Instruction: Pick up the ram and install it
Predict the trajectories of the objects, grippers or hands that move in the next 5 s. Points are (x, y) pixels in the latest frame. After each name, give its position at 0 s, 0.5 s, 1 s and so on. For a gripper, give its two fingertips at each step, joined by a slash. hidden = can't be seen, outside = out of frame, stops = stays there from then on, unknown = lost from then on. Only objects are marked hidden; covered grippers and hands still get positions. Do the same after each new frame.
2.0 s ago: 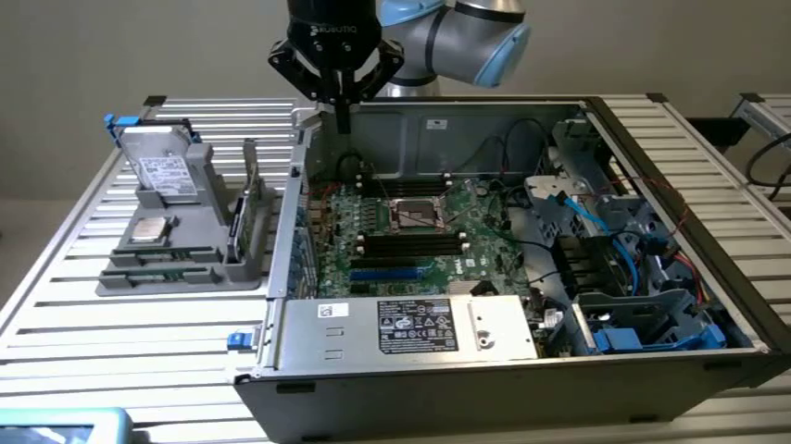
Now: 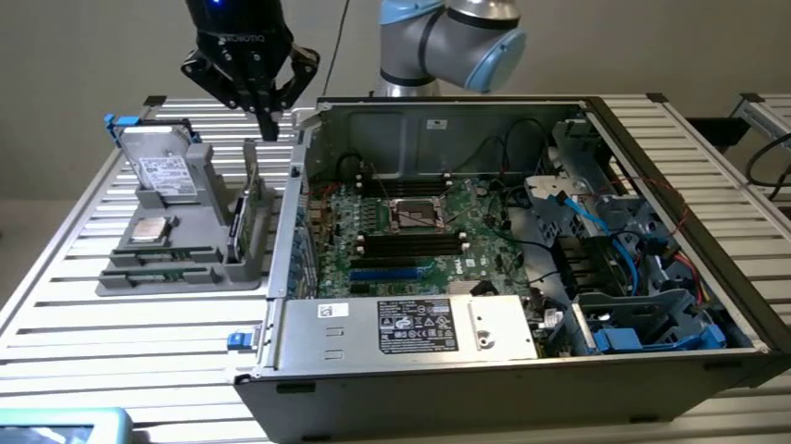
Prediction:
gripper: (273, 136)/(272, 136) (253, 142)/(253, 142) (234, 150)/(233, 150) (214, 157)/(214, 157) (195, 162)/(195, 162) (176, 166)/(176, 166) (157, 171)/(157, 171) (138, 175)/(138, 175) (132, 180)/(131, 180) (132, 186)/(131, 186) (133, 189)/(132, 189)

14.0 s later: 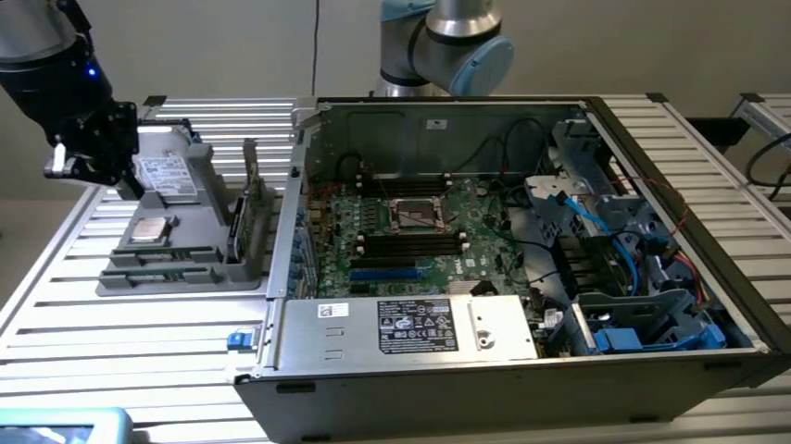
gripper: (134, 197)/(133, 197) (133, 197)/(133, 197) (133, 197)/(133, 198) (135, 195)/(132, 201) (137, 192)/(129, 209) (139, 196)/(130, 216) (139, 200)/(129, 220) (139, 203)/(129, 223) (142, 207)/(132, 226) (147, 210)/(137, 229) (149, 214)/(140, 234)

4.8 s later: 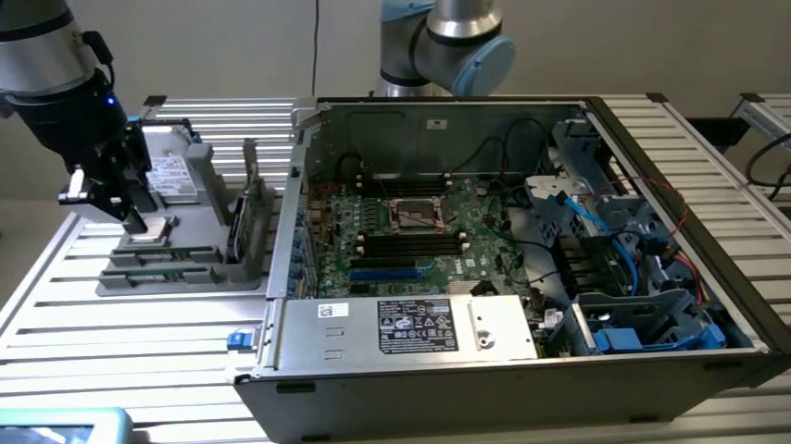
gripper: (148, 212)/(138, 232) (151, 217)/(141, 237) (151, 222)/(141, 242) (149, 226)/(139, 246) (151, 230)/(141, 250) (155, 234)/(145, 254) (158, 239)/(148, 259) (160, 243)/(151, 263) (163, 248)/(154, 268) (166, 252)/(157, 272) (167, 256)/(158, 275)

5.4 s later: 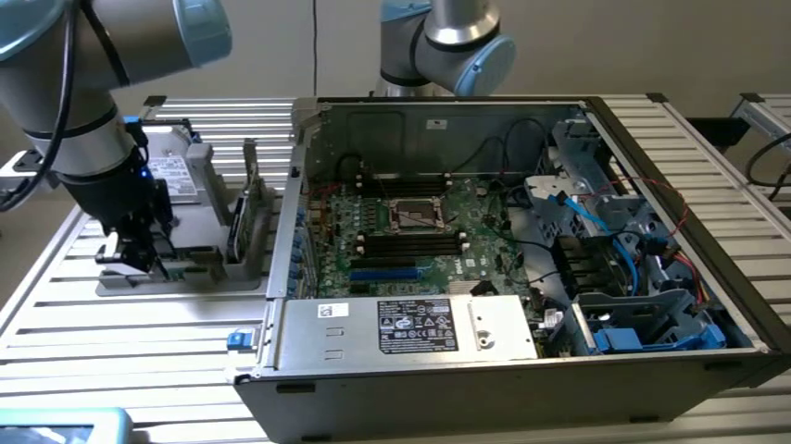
green RAM stick: (158, 275) (158, 275) (158, 275) (158, 275) (157, 275) (155, 271) (149, 261) (143, 251) (135, 241) (130, 233) (129, 225)
gripper: (168, 258)/(160, 278) (170, 260)/(161, 280) (171, 262)/(163, 282) (172, 264)/(164, 284) (171, 270)/(167, 279) (166, 267)/(165, 270) (160, 258)/(159, 260) (156, 249)/(155, 252) (150, 240)/(149, 242) (144, 231)/(143, 233) (143, 222)/(142, 225)

